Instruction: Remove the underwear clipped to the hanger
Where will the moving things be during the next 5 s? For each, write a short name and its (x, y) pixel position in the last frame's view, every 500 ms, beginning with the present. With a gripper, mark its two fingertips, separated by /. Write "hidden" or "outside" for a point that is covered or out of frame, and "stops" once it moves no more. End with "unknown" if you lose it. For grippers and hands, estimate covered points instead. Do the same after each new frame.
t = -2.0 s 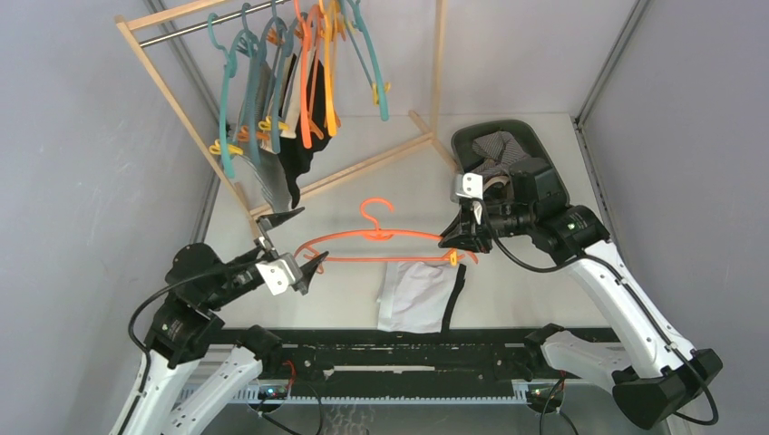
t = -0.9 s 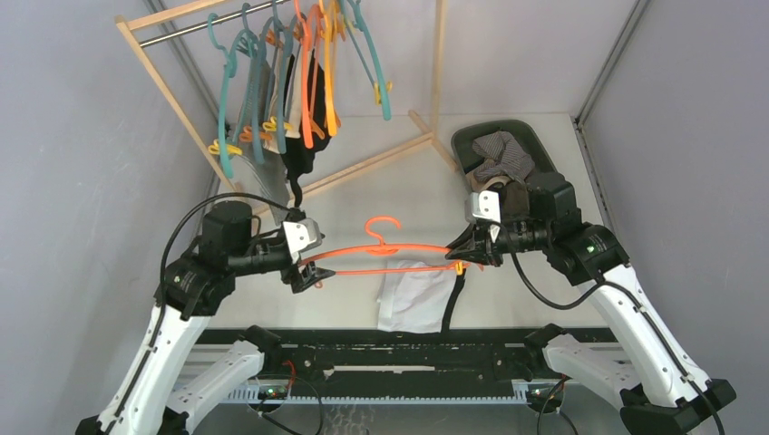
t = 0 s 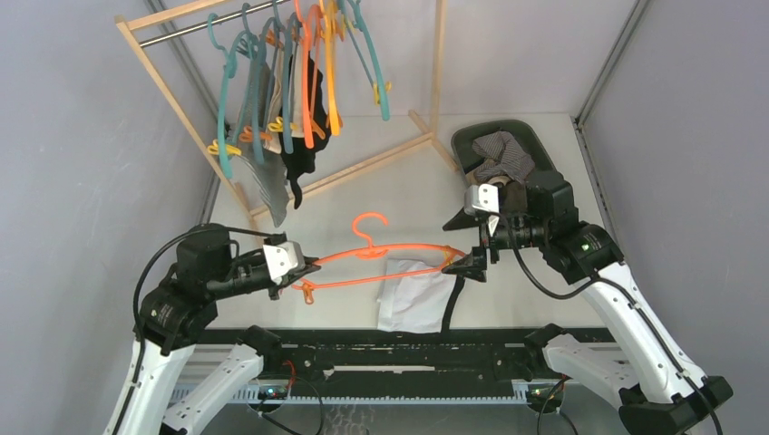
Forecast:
orange clip hanger: (374, 261) (347, 250) (307, 232) (219, 209) (152, 191) (165, 180) (165, 157) (165, 139) (160, 132) (159, 124) (167, 112)
robot's left gripper: (320, 263)/(320, 263) (298, 264)/(298, 264) (250, 264)/(250, 264) (166, 287)/(166, 287) (143, 260)/(143, 260) (142, 221)/(142, 221) (137, 185)/(137, 185) (136, 169)/(136, 169) (132, 154)/(132, 154) (118, 148)/(118, 148) (137, 124)/(137, 124)
robot's right gripper: (443, 267)/(444, 228) (460, 237)/(476, 197) (467, 231)/(490, 204) (467, 227)/(492, 198) (462, 232)/(485, 202) (459, 237)/(481, 205) (454, 243)/(474, 209) (452, 245)/(472, 211) (450, 248)/(468, 213) stops

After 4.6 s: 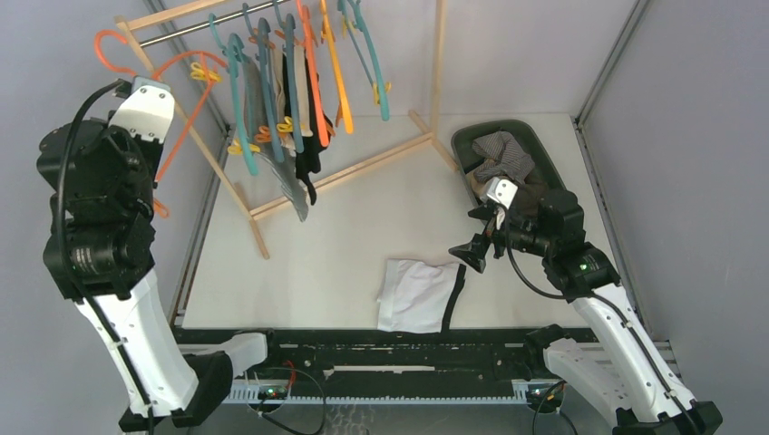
orange clip hanger: (163, 120) (168, 110) (172, 100) (178, 93) (183, 88) (180, 93) (168, 102) (172, 102) (168, 98) (167, 91) (168, 85)
grey striped underwear: (272, 144) (267, 140) (263, 135) (260, 132) (258, 133) (259, 138) (263, 129) stops
robot's left gripper: (123, 141)/(123, 141) (134, 123)/(134, 123) (131, 118)/(131, 118) (146, 112)/(146, 112) (157, 110)/(157, 110) (156, 123)/(156, 123) (136, 133)/(136, 133) (149, 129)/(149, 129) (132, 131)/(132, 131) (144, 117)/(144, 117) (140, 112)/(140, 112)

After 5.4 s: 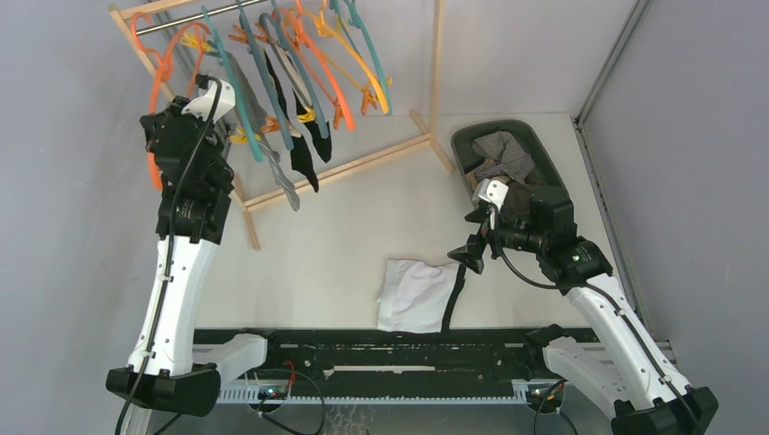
orange clip hanger: (172, 88) (171, 83) (175, 86) (182, 87) (185, 91) (185, 95) stops
white underwear with black waistband: (421, 296) (421, 296) (421, 296) (421, 296) (421, 296) (421, 296) (420, 296) (418, 296) (442, 261) (508, 186) (517, 180)
robot's left gripper: (146, 118)/(146, 118) (145, 113)/(145, 113) (152, 116)/(152, 116) (158, 114)/(158, 114) (151, 120)/(171, 126) (111, 147)/(168, 153) (142, 208)/(197, 209) (198, 242)/(244, 248) (206, 247)/(251, 253) stops
robot's right gripper: (448, 253)/(464, 218) (448, 253)/(464, 219) (448, 254)/(463, 219) (447, 254)/(462, 220) (446, 255)/(461, 220) (446, 254)/(463, 221) (445, 280)/(456, 247) (440, 304)/(442, 280) (453, 260)/(453, 259) (545, 167)/(546, 166) (543, 173)/(546, 173)

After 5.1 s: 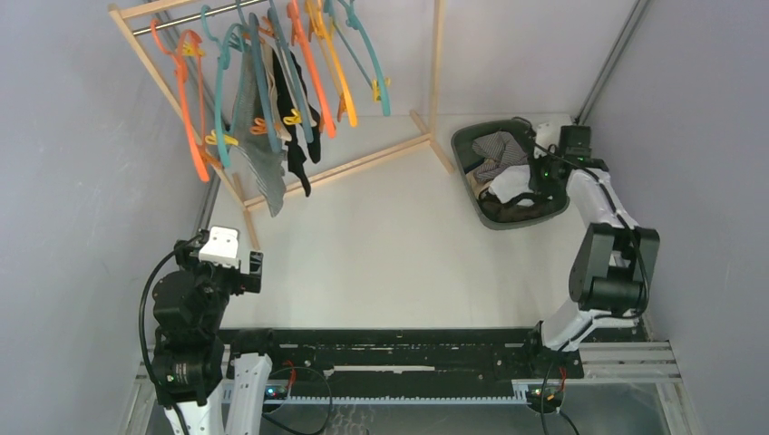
robot's left gripper: (210, 245)/(255, 252) (212, 244)/(257, 252) (208, 223)/(255, 233) (183, 157)/(233, 164) (187, 102)/(234, 107) (215, 90)/(254, 93) (223, 88)/(248, 89) (230, 97)/(242, 98) (231, 96)/(235, 97) (219, 97)/(222, 97) (216, 93)/(219, 93)
robot's right gripper: (531, 185)/(534, 184) (518, 199)/(543, 191) (508, 180)/(542, 164) (471, 229)/(497, 206) (470, 231)/(496, 208) (469, 234)/(493, 212) (466, 236)/(489, 214) (462, 240)/(485, 216) stops

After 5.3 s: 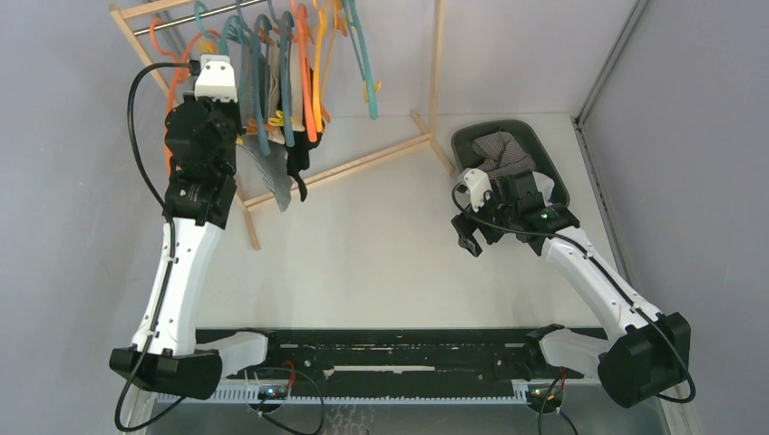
orange clip hanger: (187, 93) (189, 94) (190, 98) (192, 106) (189, 111) (190, 115) (191, 116) (192, 117) (192, 117) (193, 114) (196, 112)
teal clip hanger: (228, 81) (228, 77) (223, 72) (212, 68) (199, 94) (211, 155) (223, 219) (287, 241) (347, 241) (364, 248) (366, 256)
grey striped underwear: (258, 132) (260, 126) (259, 114) (252, 98) (240, 128) (242, 216) (242, 273) (294, 288) (346, 285) (361, 292) (360, 297)
robot's left gripper: (217, 92)/(221, 92) (216, 99)/(220, 99) (218, 93)/(222, 94) (208, 87)/(211, 87) (185, 122)/(189, 122) (182, 186)/(186, 187) (169, 262)/(172, 263) (233, 264)/(235, 266) (294, 232)/(296, 236) (312, 233)/(313, 236) (318, 242)/(318, 245)
robot's right gripper: (460, 243)/(482, 218) (459, 244)/(480, 219) (457, 246)/(478, 220) (457, 247)/(478, 222) (457, 248)/(478, 222) (456, 248)/(476, 222) (451, 251)/(470, 224) (446, 254)/(458, 220) (443, 234)/(455, 196) (444, 224)/(451, 195) (440, 252)/(441, 229)

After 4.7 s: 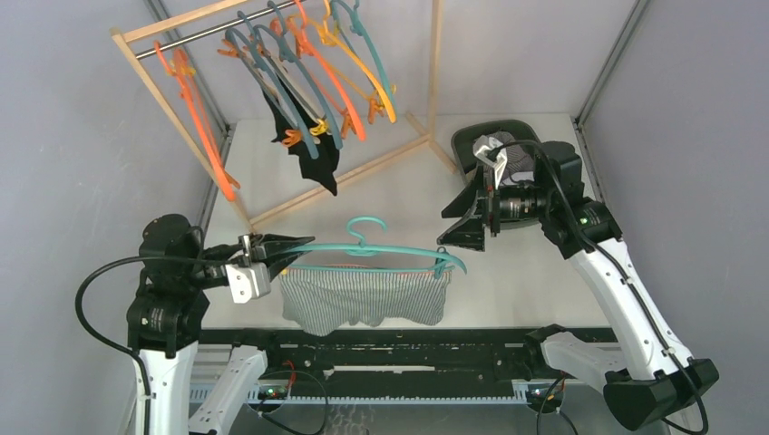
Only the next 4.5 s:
teal clip hanger: (367, 254) (365, 258) (366, 258) (369, 253) (369, 251) (369, 250) (369, 244) (370, 239) (371, 233) (374, 231)
grey striped underwear: (363, 297) (358, 297) (358, 287) (359, 286) (360, 284) (361, 284) (347, 282) (321, 288) (306, 291) (308, 292)
robot's left gripper: (316, 239)/(317, 242) (317, 237)/(318, 240) (319, 234)/(319, 236) (322, 229)/(322, 231) (323, 225)/(323, 228) (323, 224)/(323, 226) (321, 218)/(322, 220) (321, 214)/(321, 216) (323, 212)/(324, 214) (327, 212)/(327, 214)
robot's right gripper: (438, 239)/(441, 214) (440, 261)/(440, 242) (440, 263)/(439, 247) (439, 253)/(440, 238) (437, 258)/(437, 244) (436, 260)/(435, 250) (434, 253)/(434, 251) (445, 239)/(445, 219) (440, 234)/(443, 203) (423, 247)/(423, 227)

